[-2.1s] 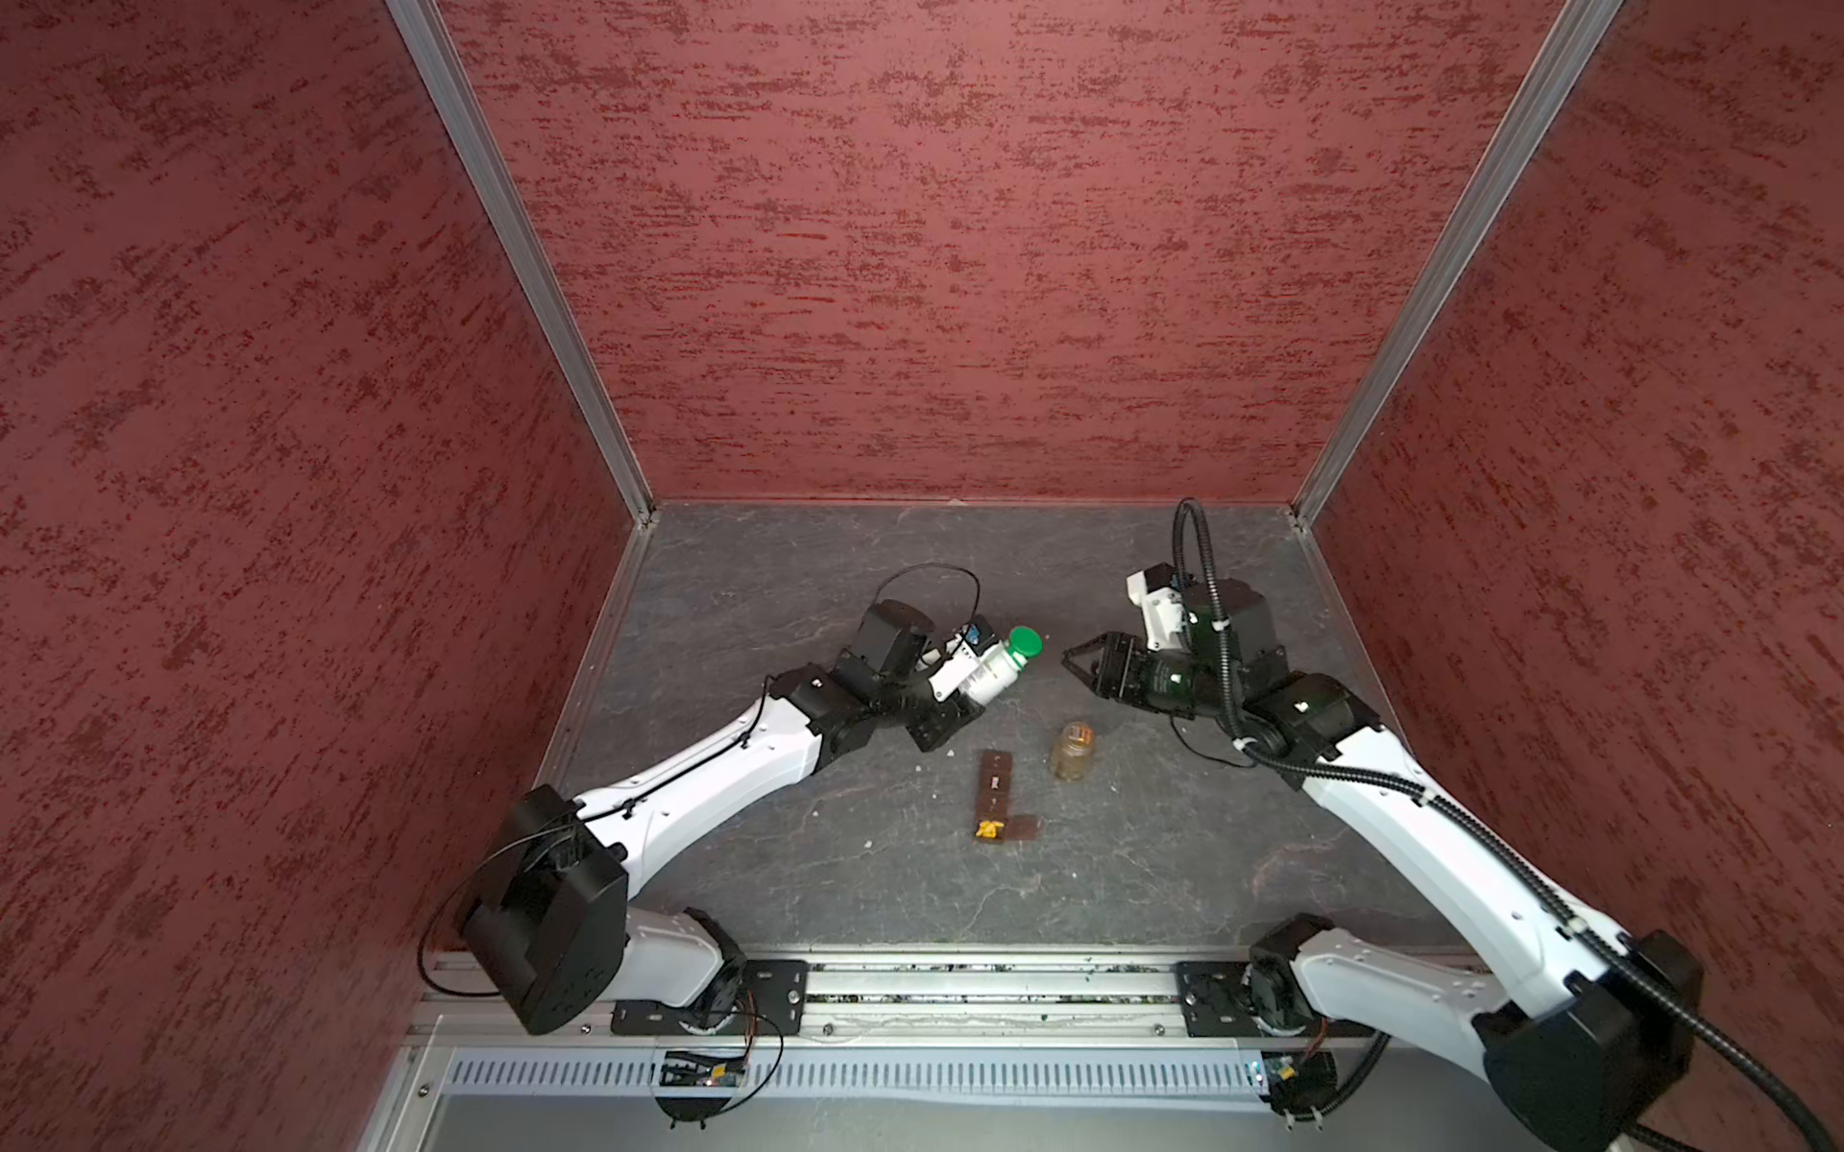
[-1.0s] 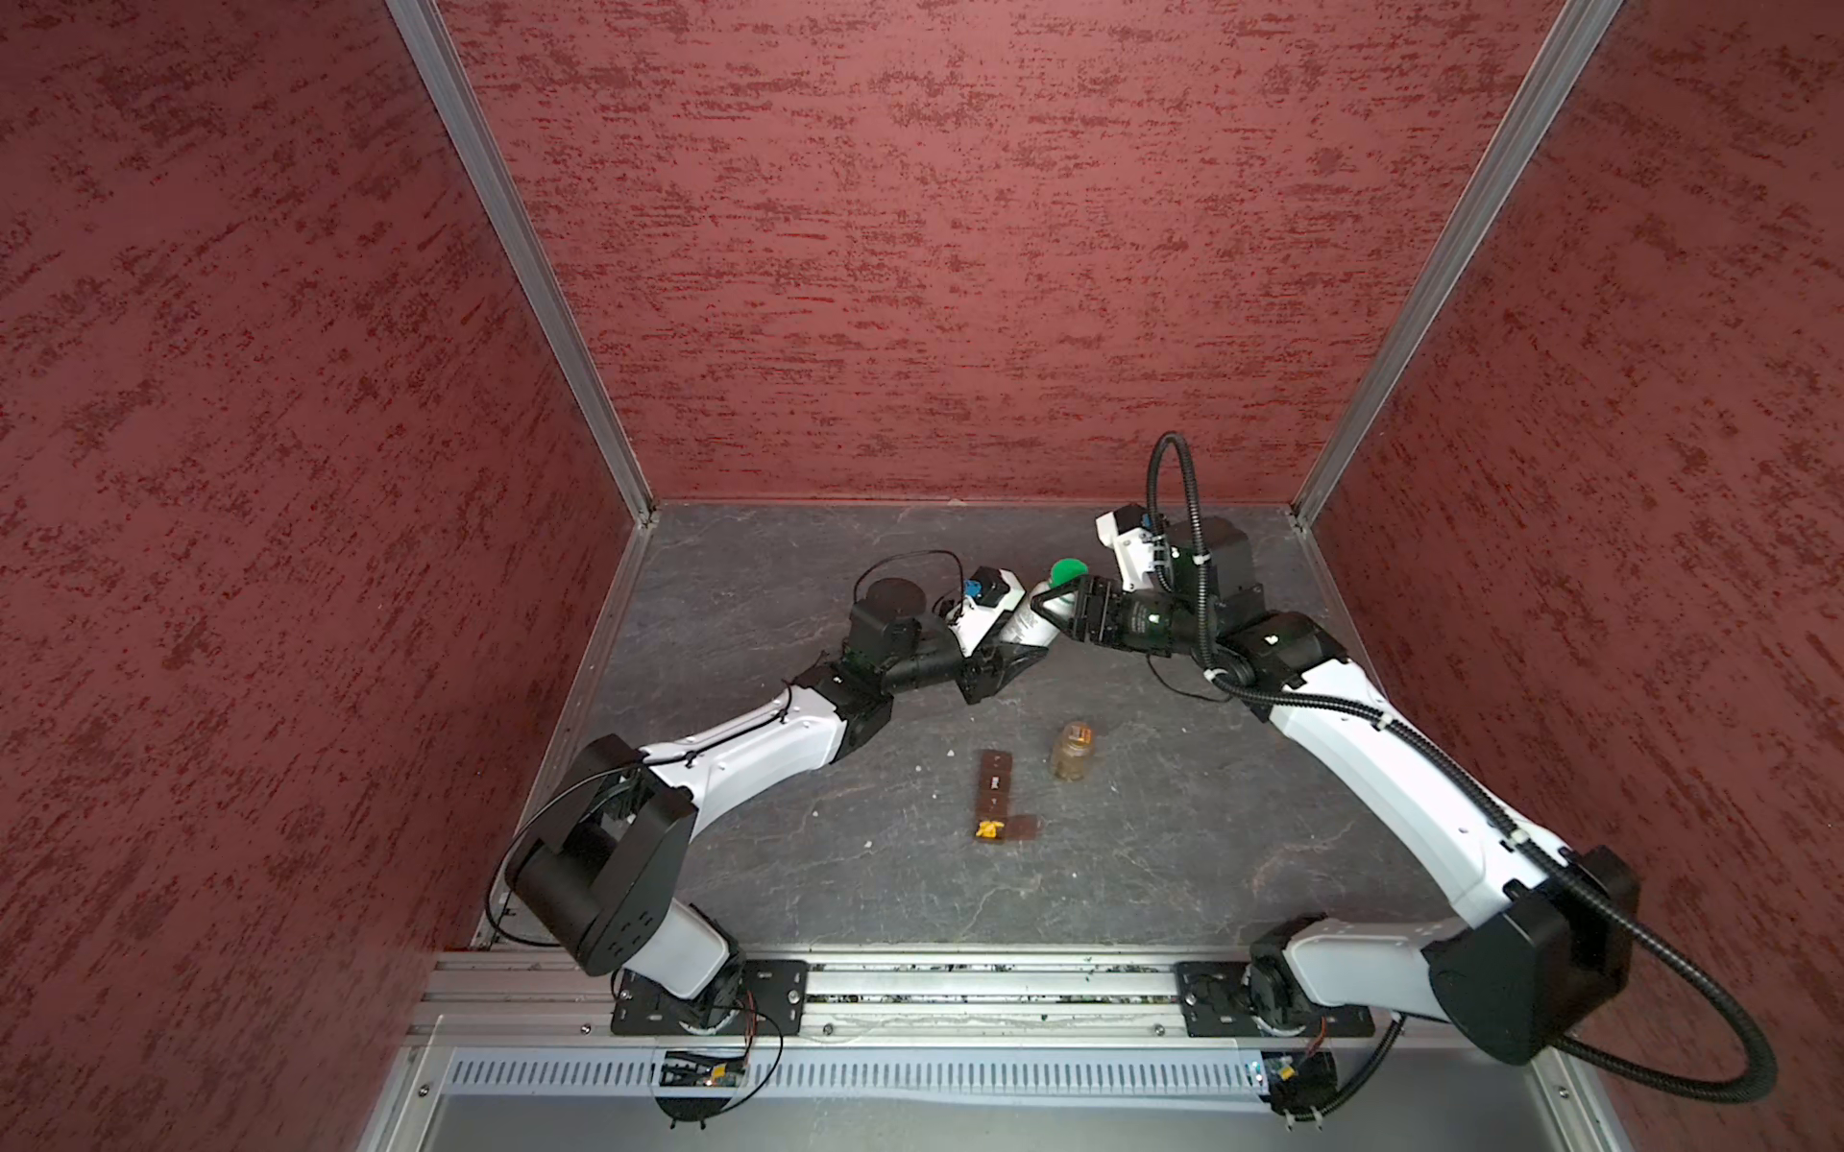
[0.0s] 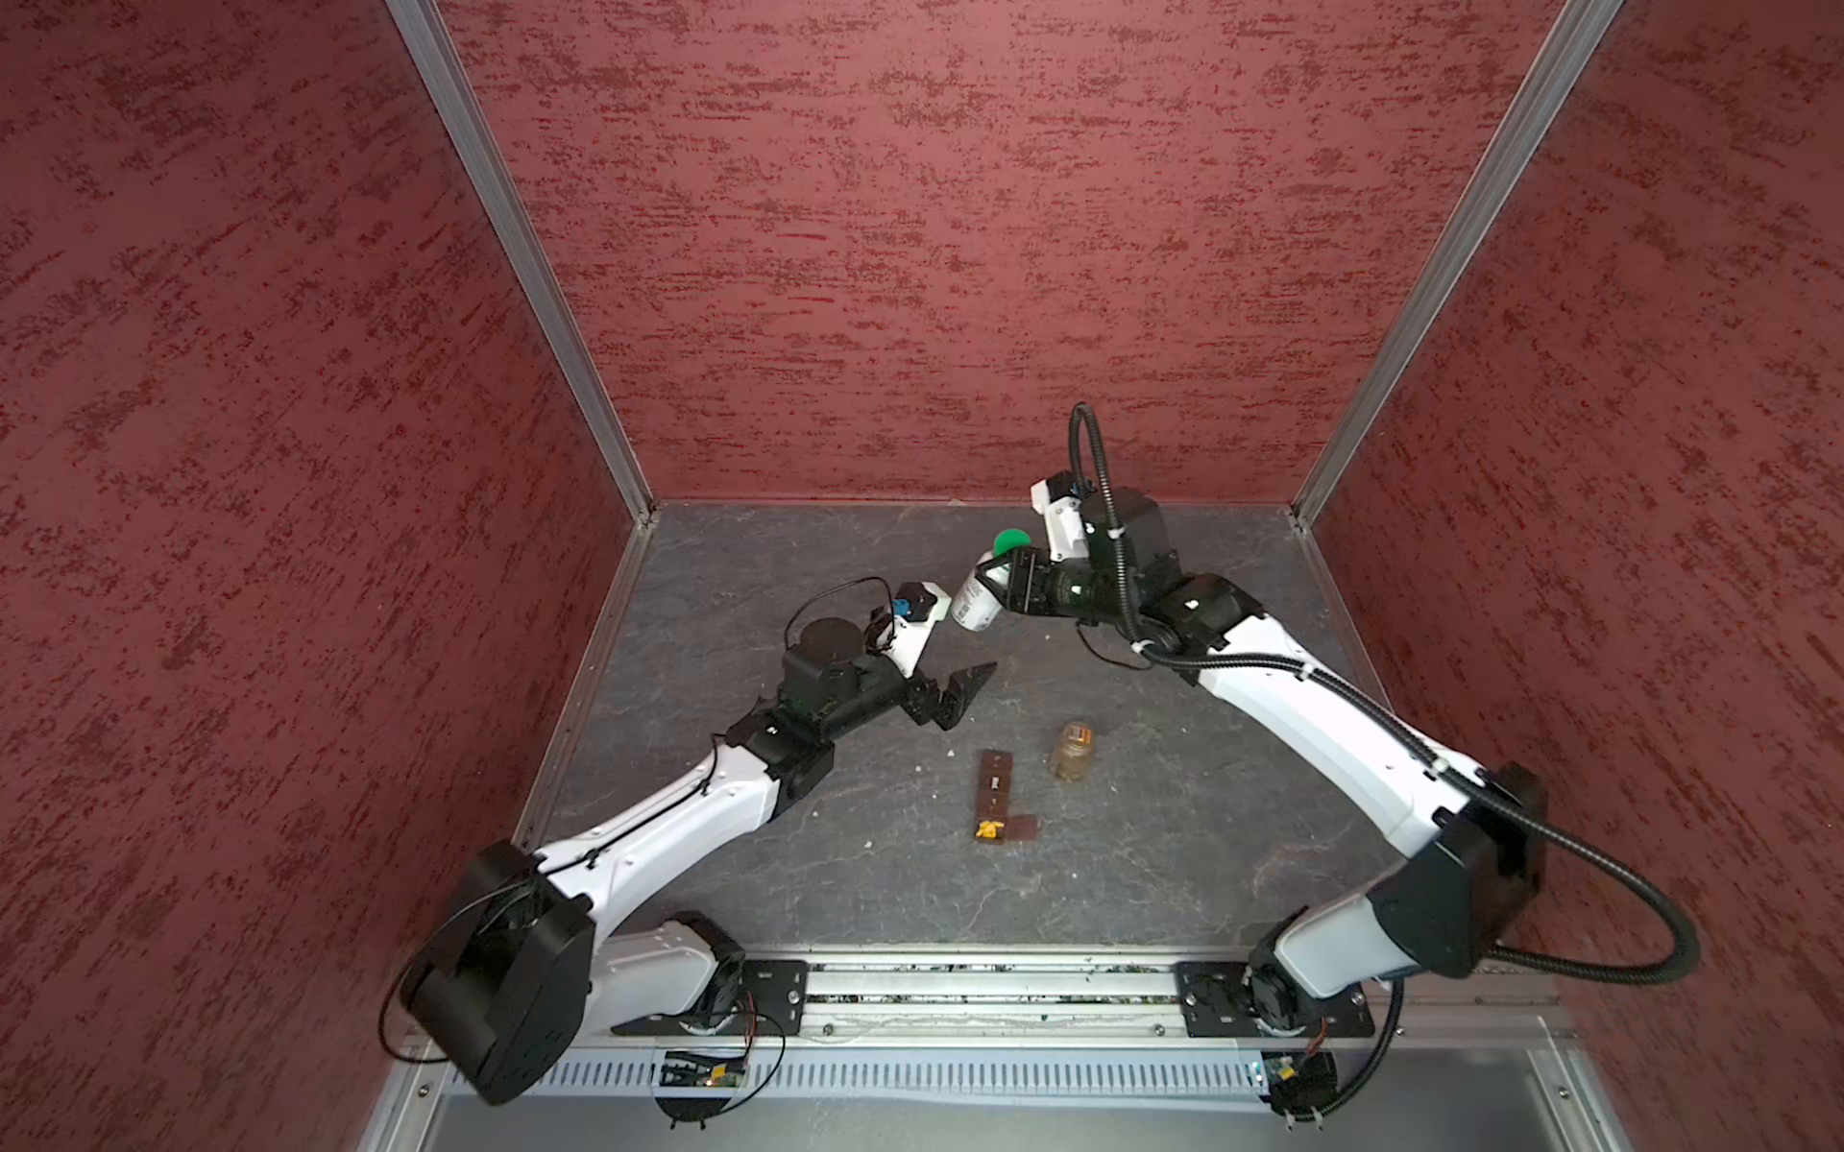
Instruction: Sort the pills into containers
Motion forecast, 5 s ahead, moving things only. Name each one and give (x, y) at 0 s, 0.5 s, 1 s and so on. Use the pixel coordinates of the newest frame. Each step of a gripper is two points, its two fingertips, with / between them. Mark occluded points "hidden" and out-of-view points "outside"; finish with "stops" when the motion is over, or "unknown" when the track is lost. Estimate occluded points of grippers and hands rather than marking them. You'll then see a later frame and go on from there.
white bottle with green cap: (991, 579) (928, 625) hidden hidden hidden hidden (890, 685) stops
robot's left gripper: (940, 616)/(992, 665) (789, 663)/(859, 669) (761, 684)/(830, 677) (759, 686)/(828, 677) (761, 687)/(830, 678) (778, 675)/(840, 666) (836, 651)/(866, 634) (853, 667)/(874, 651) (863, 676)/(878, 664) stops
robot's right gripper: (979, 573)/(1006, 576) (905, 621)/(937, 619) (875, 661)/(906, 654) (875, 674)/(906, 667) (873, 694)/(920, 682) (866, 662)/(920, 653) (900, 635)/(937, 644) (883, 647)/(908, 653) (888, 658)/(909, 664) stops

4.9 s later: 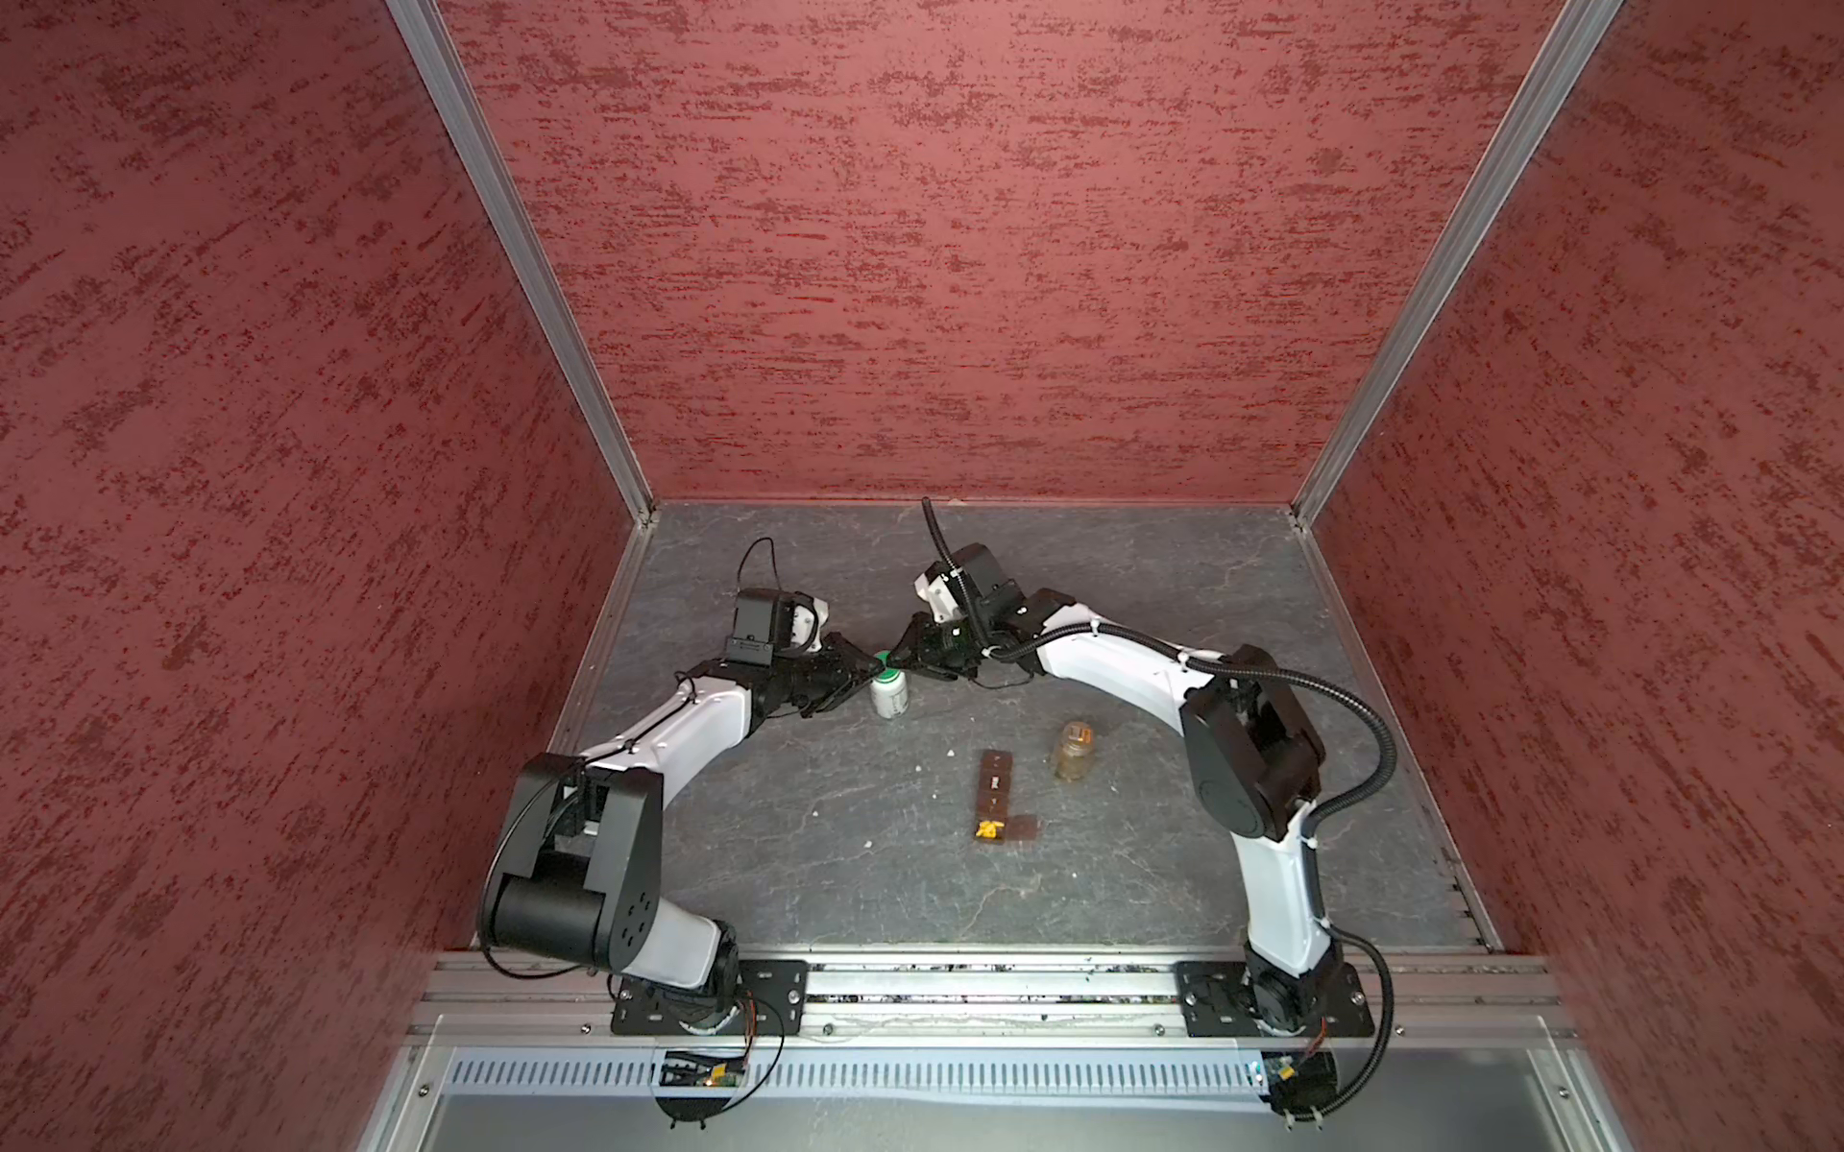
robot's left gripper: (871, 676)/(882, 667) (875, 673)/(884, 666) (875, 673)/(884, 666) (877, 671)/(885, 665) (874, 672)/(885, 665) (868, 679)/(886, 668) (858, 682)/(887, 665) (846, 655)/(877, 643) (911, 769)/(946, 769) (943, 799)/(975, 798) (941, 812)/(972, 810)
robot's right gripper: (889, 661)/(901, 665) (890, 660)/(902, 665) (890, 660)/(901, 664) (894, 656)/(901, 658) (889, 653)/(901, 657) (889, 659)/(908, 664) (884, 648)/(908, 654) (920, 618)/(943, 623) (1035, 747)/(1044, 749) (1090, 851)/(1090, 852) (1050, 837)/(1050, 838)

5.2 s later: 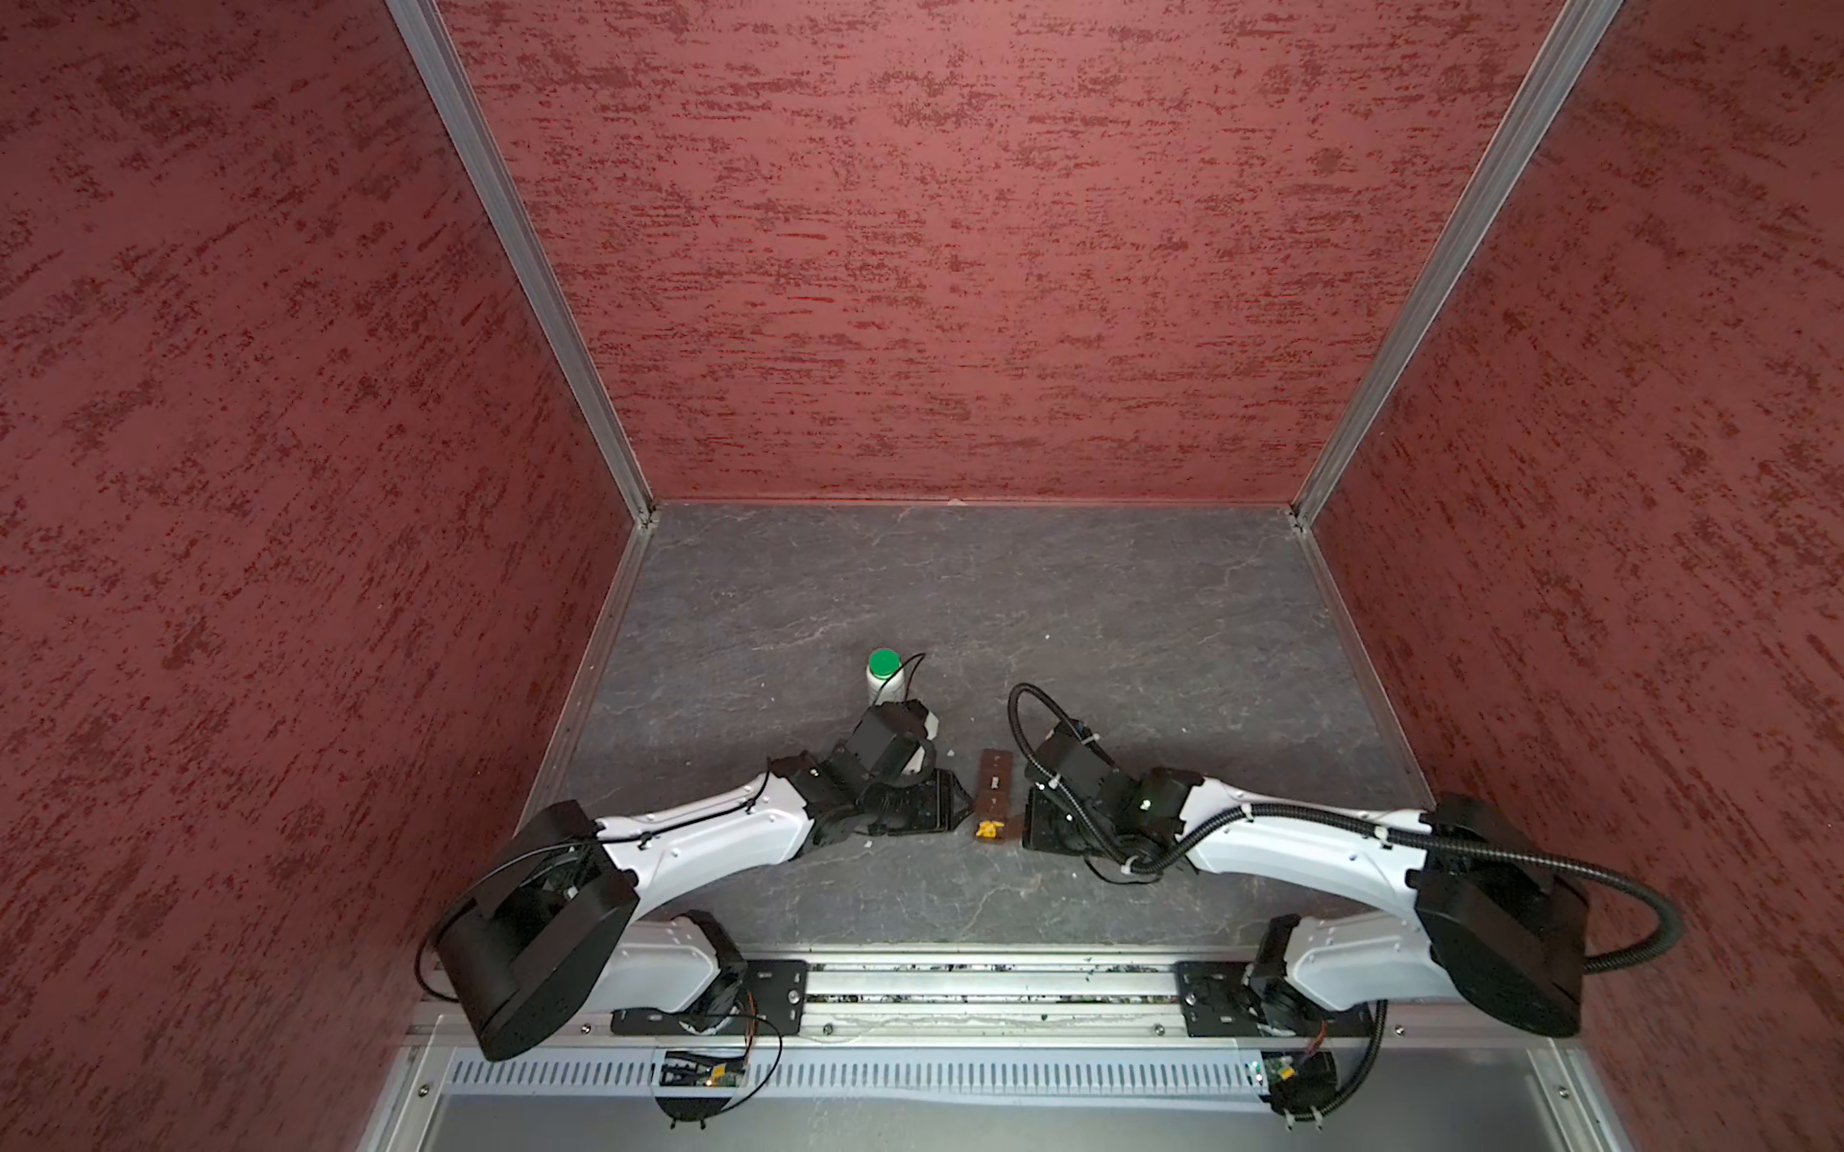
robot's left gripper: (940, 810)/(972, 808) (931, 815)/(966, 812) (944, 816)/(978, 812) (955, 827)/(979, 823) (965, 829)/(978, 827) (971, 834)/(980, 833) (973, 832)/(979, 831) (928, 787)/(958, 784) (857, 773)/(896, 764) stops
robot's right gripper: (1031, 826)/(1031, 826) (1001, 809)/(1004, 809) (1001, 825)/(1008, 825) (994, 825)/(1004, 826) (993, 829)/(1003, 830) (989, 830)/(999, 831) (992, 829)/(1003, 830) (972, 783)/(1004, 784) (954, 795)/(1008, 793) (960, 810)/(1009, 809) (970, 801)/(1000, 801)

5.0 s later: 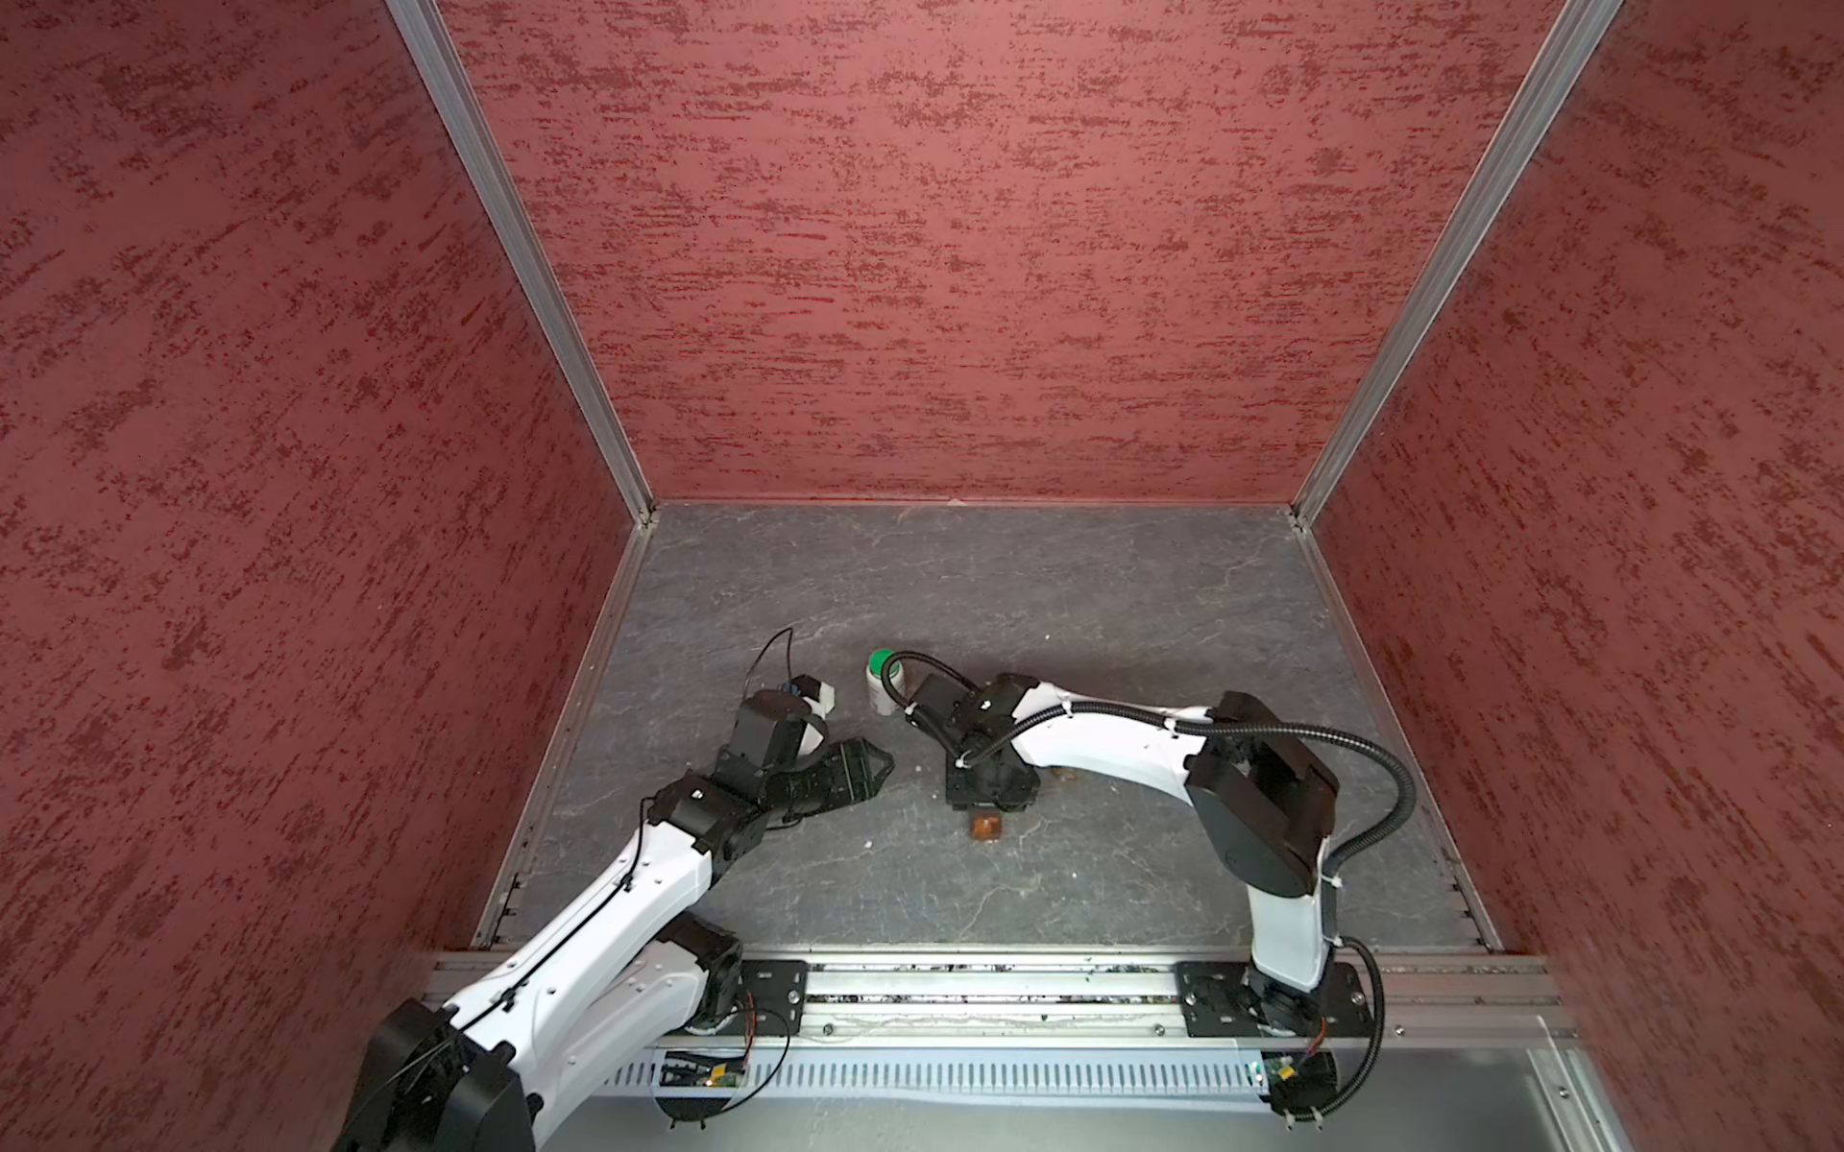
robot's left gripper: (853, 775)/(892, 764) (878, 763)/(911, 751) (945, 755)/(972, 744) (971, 762)/(996, 754) (982, 767)/(996, 763) (987, 766)/(997, 762) (980, 769)/(989, 765) stops

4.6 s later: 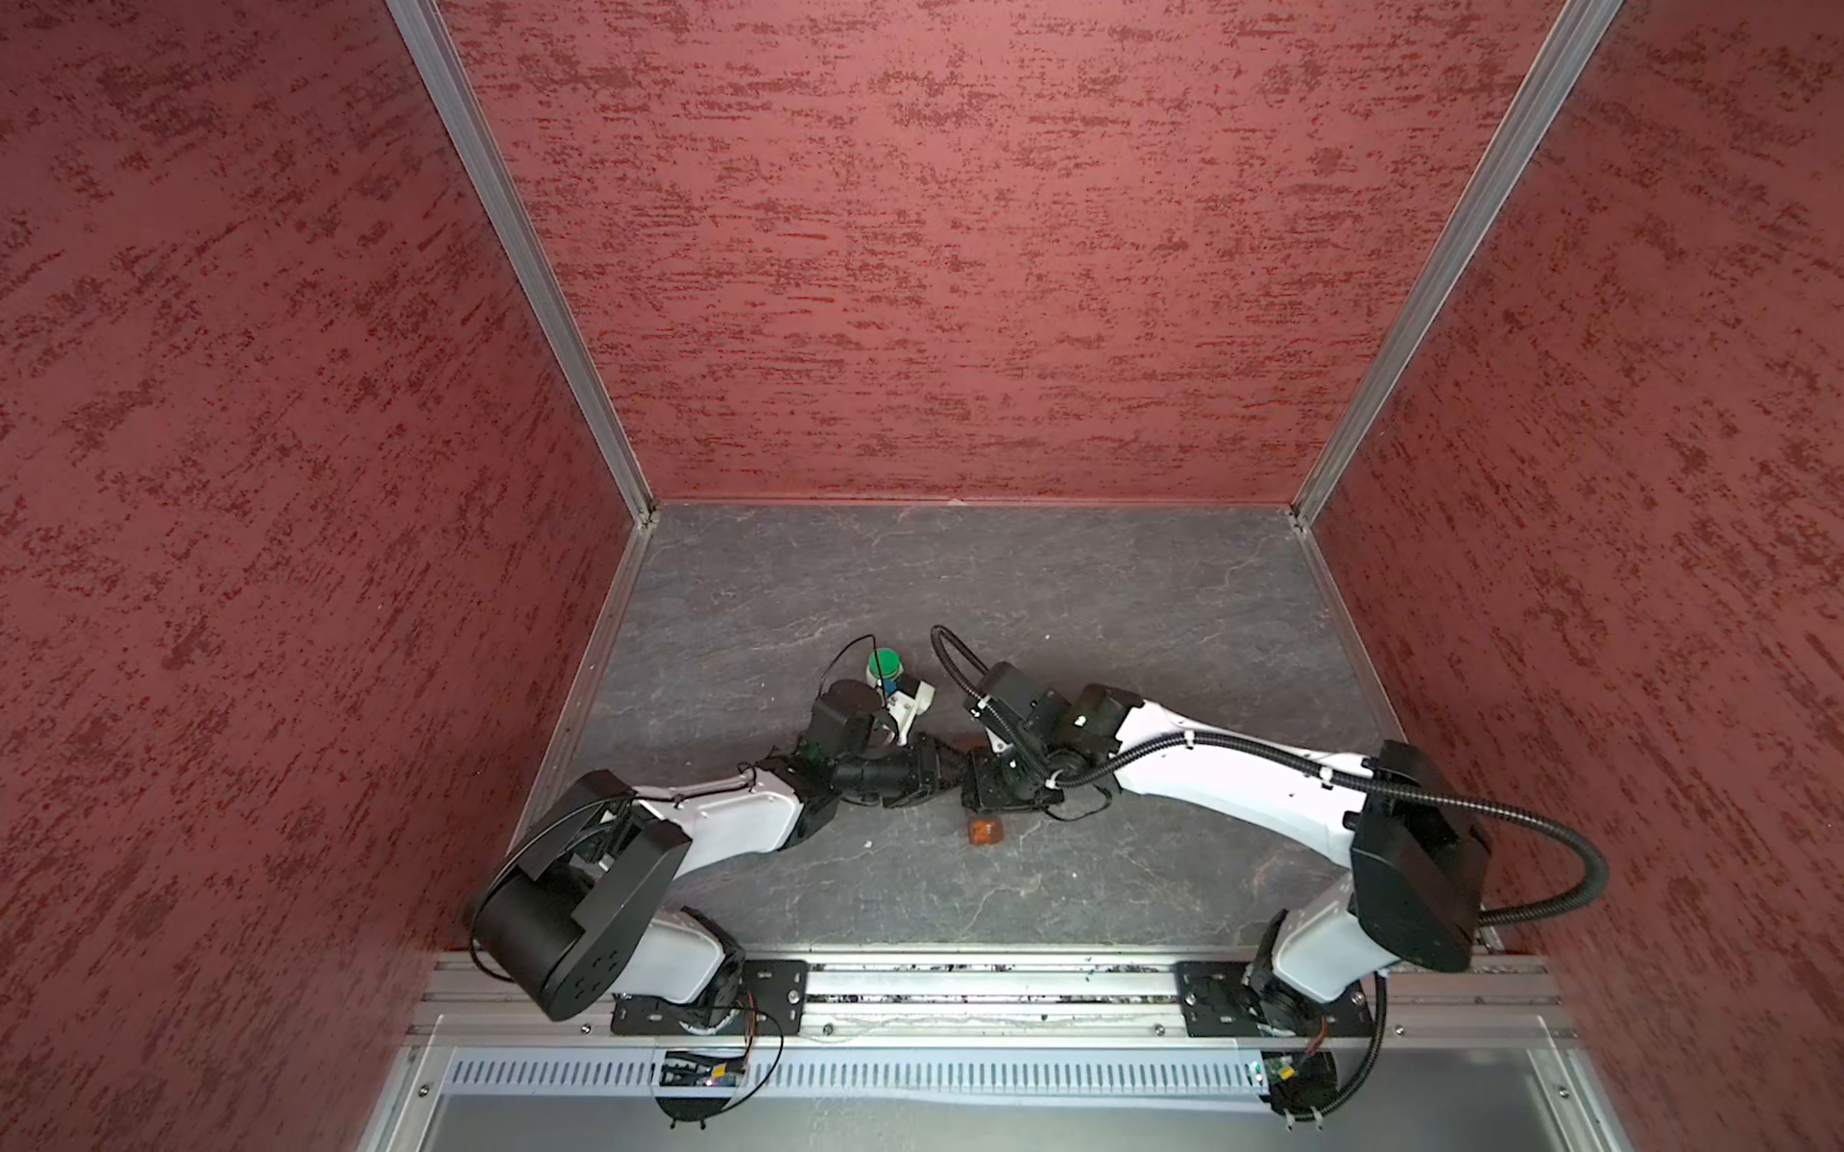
brown pill organizer: (982, 795) (984, 795) (985, 795) (983, 795) (982, 795) (982, 797) (984, 794) (995, 783) (1010, 767) (996, 766) (985, 769)
robot's left gripper: (971, 774)/(979, 770) (971, 772)/(978, 768) (970, 771)/(978, 767) (968, 773)/(975, 769) (968, 773)/(975, 769) (968, 776)/(975, 772) (962, 783)/(970, 778) (984, 763)/(994, 760) (999, 747)/(1009, 744) (979, 751)/(1000, 745) (965, 758)/(1006, 747)
robot's right gripper: (966, 801)/(992, 799) (969, 797)/(996, 795) (975, 796)/(1008, 793) (1000, 794)/(1033, 790) (1016, 791)/(1042, 787) (1019, 793)/(1035, 791) (1015, 785)/(1034, 782) (1056, 700)/(1080, 702) (1078, 695)/(1102, 697) stops

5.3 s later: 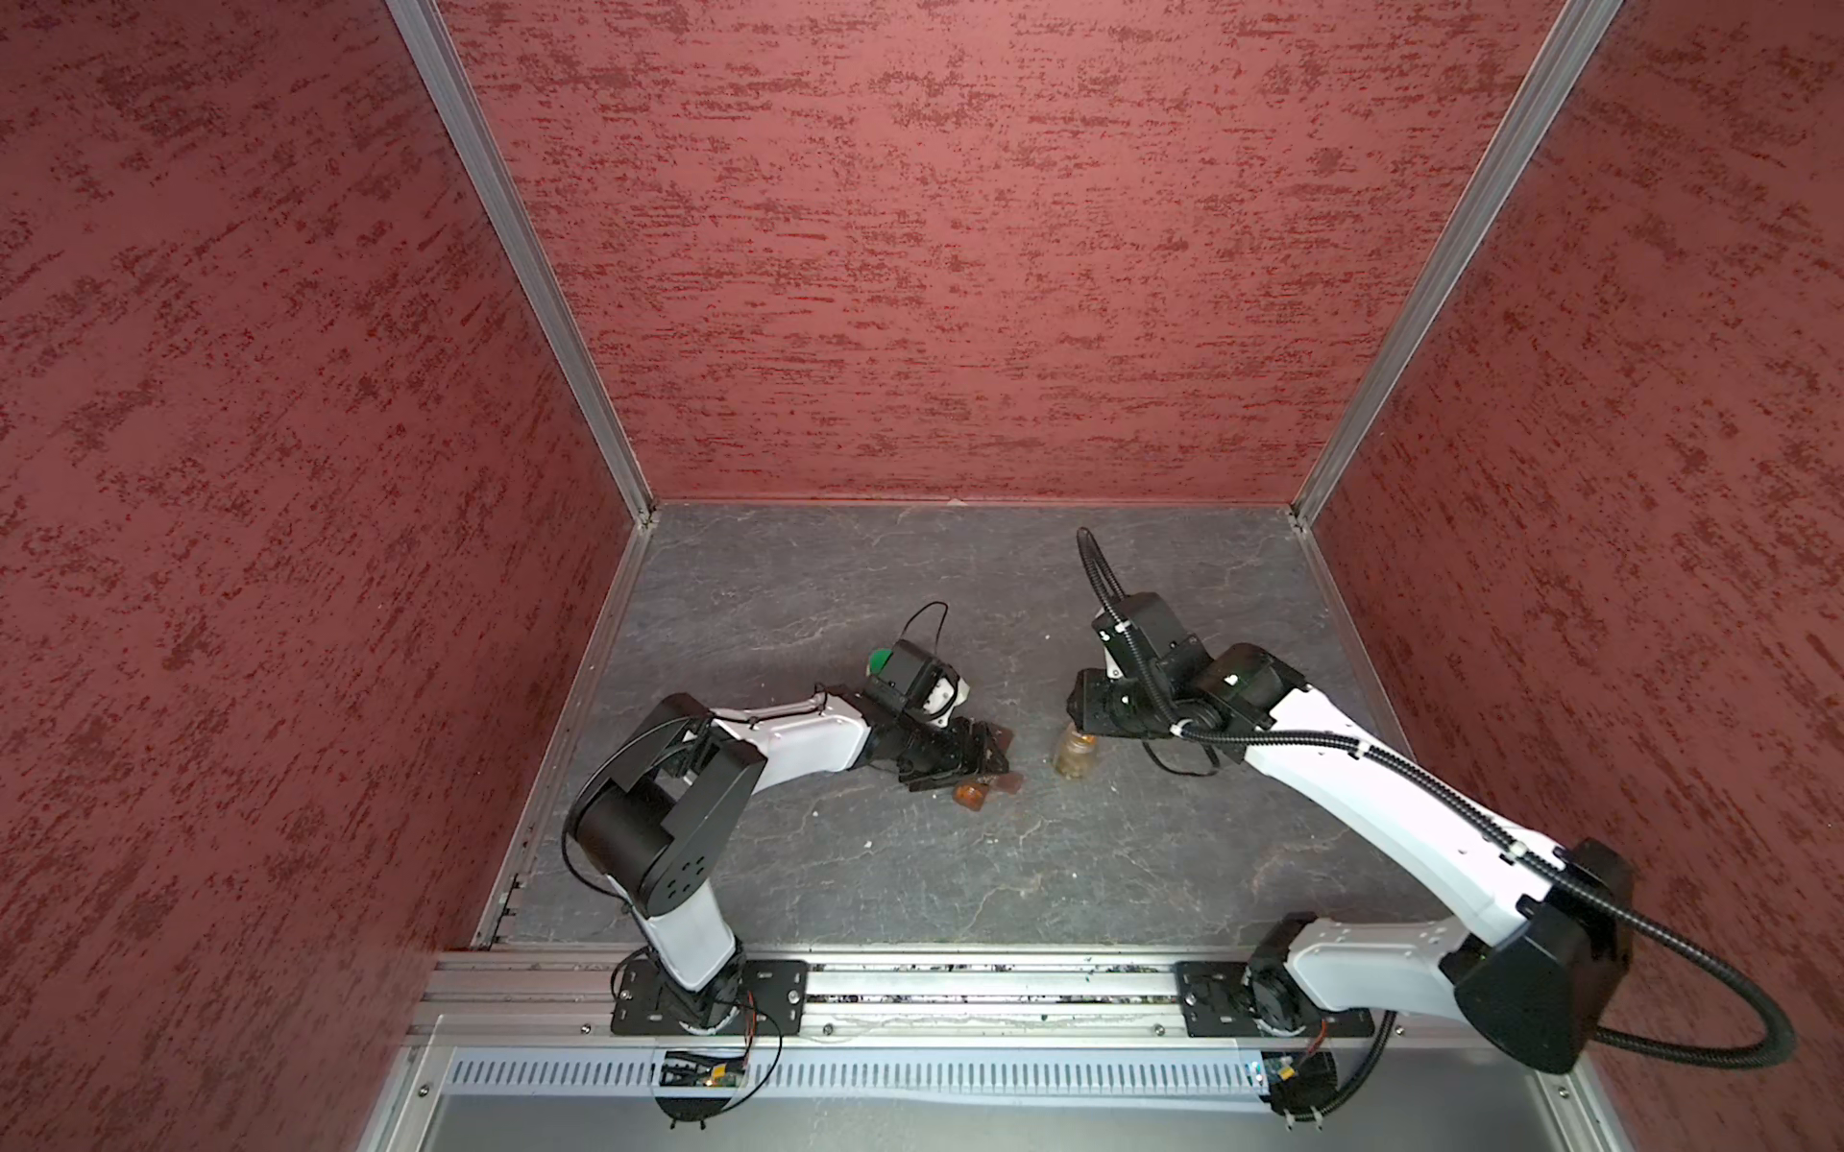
small clear pill jar: (1075, 749) (1075, 749) (1075, 749) (1075, 749) (1075, 749) (1075, 749) (1075, 749) (1040, 685) (1033, 699) (1032, 712) (1032, 714)
robot's left gripper: (963, 778)/(1006, 769) (971, 780)/(1014, 771) (964, 744)/(1010, 739) (910, 736)/(960, 736) (897, 728)/(947, 727) (896, 723)/(947, 722) (904, 710)/(952, 713) (983, 693)/(1017, 742) (1019, 677)/(1041, 736) (1031, 686)/(1044, 735) (1037, 697)/(1046, 736)
robot's right gripper: (1071, 705)/(1101, 707) (1068, 707)/(1100, 710) (1056, 718)/(1105, 726) (1049, 724)/(1105, 736) (1049, 738)/(1101, 748) (1062, 743)/(1103, 752) (1064, 745)/(1100, 752) (1037, 673)/(1072, 680) (1032, 687)/(1066, 693) (1031, 699)/(1063, 704) (1031, 702)/(1064, 706)

